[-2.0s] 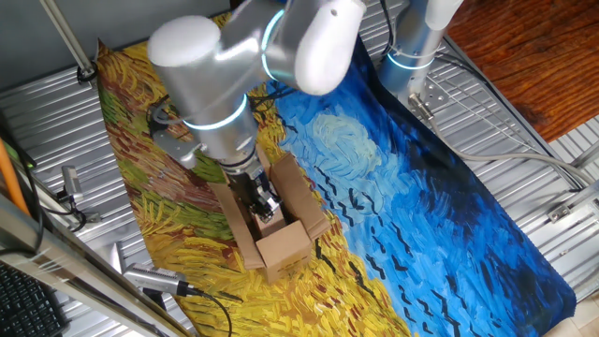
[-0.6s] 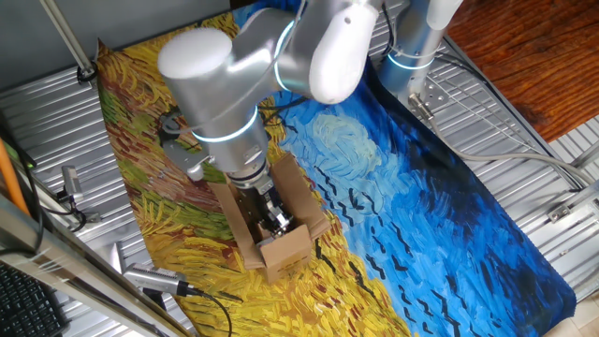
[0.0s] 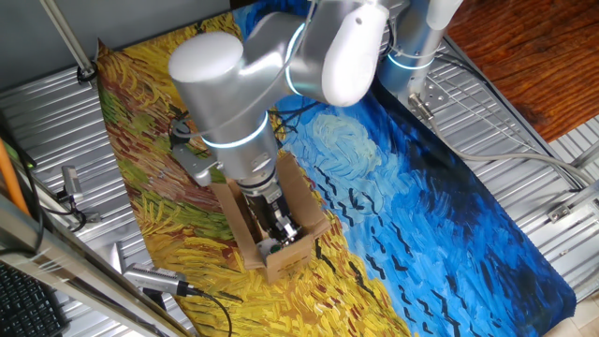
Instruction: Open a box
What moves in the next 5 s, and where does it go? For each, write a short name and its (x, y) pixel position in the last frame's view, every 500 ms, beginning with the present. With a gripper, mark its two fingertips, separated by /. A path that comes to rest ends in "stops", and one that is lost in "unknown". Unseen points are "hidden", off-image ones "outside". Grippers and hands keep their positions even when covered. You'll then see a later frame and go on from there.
gripper: (285, 243)/(285, 243) (288, 249)/(288, 249) (289, 255)/(289, 255) (289, 254)/(289, 254) (288, 255)/(288, 255) (294, 267)/(294, 267) (297, 272)/(297, 272) (296, 272)/(296, 272) (296, 272)/(296, 272) (297, 272)/(297, 272) (296, 260)/(296, 260)

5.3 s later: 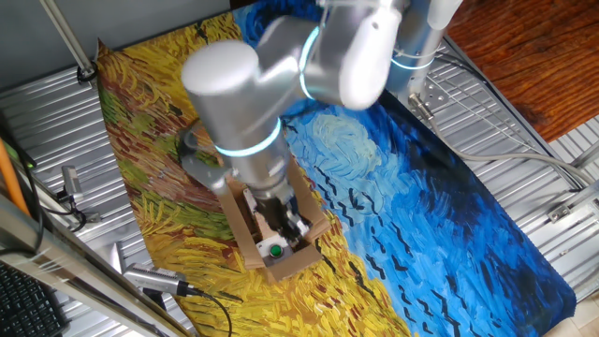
gripper: (293, 242)/(293, 242) (290, 237)/(290, 237) (290, 236)/(290, 236) (284, 223)/(284, 223) (263, 182)/(263, 182) (258, 172)/(258, 172) (251, 169)/(251, 169) (225, 146)/(225, 146) (222, 143)/(222, 143) (222, 143)/(222, 143) (208, 134)/(208, 134)

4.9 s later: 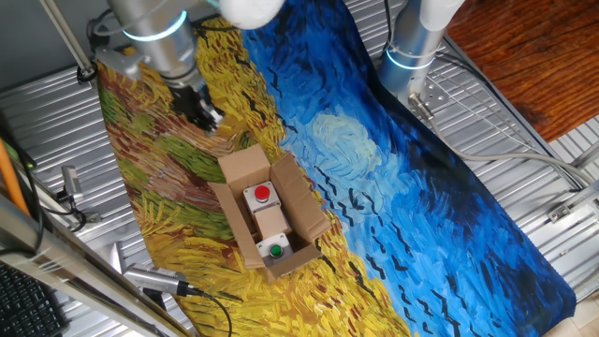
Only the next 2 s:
gripper: (212, 136)/(212, 136) (201, 131)/(201, 131) (202, 131)/(202, 131) (198, 128)/(198, 128) (188, 127)/(188, 127)

